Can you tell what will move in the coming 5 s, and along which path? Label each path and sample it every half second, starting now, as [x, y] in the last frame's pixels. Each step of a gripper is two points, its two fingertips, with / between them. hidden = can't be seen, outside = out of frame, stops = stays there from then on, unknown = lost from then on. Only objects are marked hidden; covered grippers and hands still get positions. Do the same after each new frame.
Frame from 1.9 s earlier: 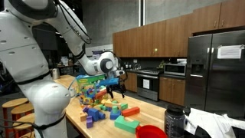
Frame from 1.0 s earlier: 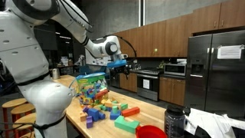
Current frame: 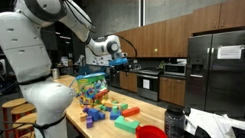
gripper: [127, 77]/[117, 79] [127, 68]/[118, 70] [121, 72]/[111, 72] [117, 73]/[107, 73] [112, 74]/[103, 74] [111, 75]/[102, 75] [111, 73]/[102, 73] [107, 72]/[98, 72] [104, 72]/[95, 71] stops

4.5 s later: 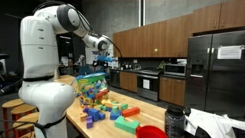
gripper: [103, 72]/[95, 71] [103, 72]/[95, 71] [100, 73]/[91, 73] [98, 75]/[89, 74] [98, 75]/[89, 75] [97, 77]/[89, 77] [94, 79]/[86, 79] [95, 79]/[87, 79] [100, 79]/[93, 80] stops

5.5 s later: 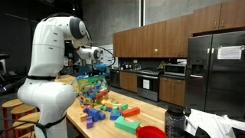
gripper: [100, 81]/[92, 82] [97, 82]/[90, 83] [95, 82]/[89, 84] [94, 82]/[88, 84] [94, 85]/[90, 88] [95, 85]/[91, 88] [100, 84]/[95, 88] [102, 83]/[97, 87] [99, 82]/[94, 84] [100, 82]/[95, 84] [101, 82]/[97, 85]

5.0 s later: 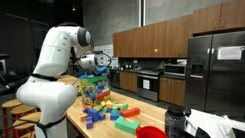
gripper: [101, 82]/[97, 85] [102, 84]/[97, 88] [101, 85]/[97, 88] [102, 82]/[97, 86] [101, 82]/[97, 87] [101, 85]/[97, 89] [103, 85]/[99, 90] [104, 86]/[102, 89] [104, 86]/[103, 89] [104, 86]/[102, 88] [104, 81]/[102, 82]

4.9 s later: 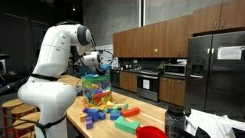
long blue foam block: [104, 85] [105, 81] [108, 77] [110, 73] [116, 67] [122, 63] [125, 59] [120, 71] [101, 85] [87, 90] [85, 94]
clear plastic bag of blocks with green top: [96, 90] [96, 90] [97, 90] [97, 90] [101, 90] [105, 89] stops
gripper: [104, 82]/[102, 83] [105, 77]/[103, 78] [107, 72]/[105, 73] [110, 67]/[109, 68] [116, 63]/[114, 64] [120, 58]/[119, 58] [125, 53]/[123, 54] [119, 67]/[116, 68] [102, 80]/[99, 80] [89, 84]/[85, 83] [89, 89]/[84, 88]

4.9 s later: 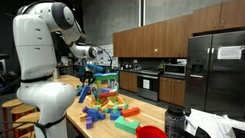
long blue foam block: [84, 94] [90, 95] [94, 96] [100, 103] [100, 105] stops
gripper: [88, 89]/[83, 88] [93, 89]/[88, 89] [96, 89]/[91, 90] [101, 87]/[93, 89] [104, 84]/[95, 86] [106, 78]/[97, 81] stops

